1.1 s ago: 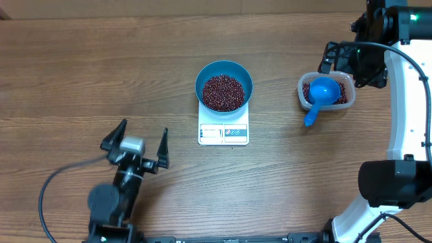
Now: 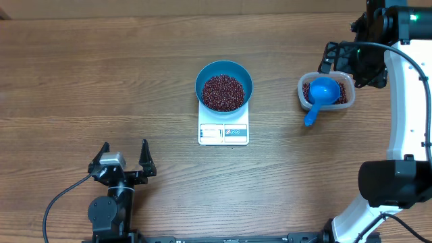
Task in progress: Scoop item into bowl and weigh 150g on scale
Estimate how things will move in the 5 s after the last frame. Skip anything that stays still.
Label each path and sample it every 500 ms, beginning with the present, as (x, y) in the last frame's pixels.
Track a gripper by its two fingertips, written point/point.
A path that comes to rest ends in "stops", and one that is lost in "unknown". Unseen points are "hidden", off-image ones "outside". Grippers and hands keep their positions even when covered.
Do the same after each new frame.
robot's right gripper: (322, 71)/(359, 81) (322, 71)/(359, 81) (322, 71)/(359, 81) (323, 57)/(360, 66) (319, 22)/(357, 29) (313, 60)/(353, 55) (310, 121)/(350, 114) (307, 137)/(344, 132) (311, 136)/(348, 133) stops

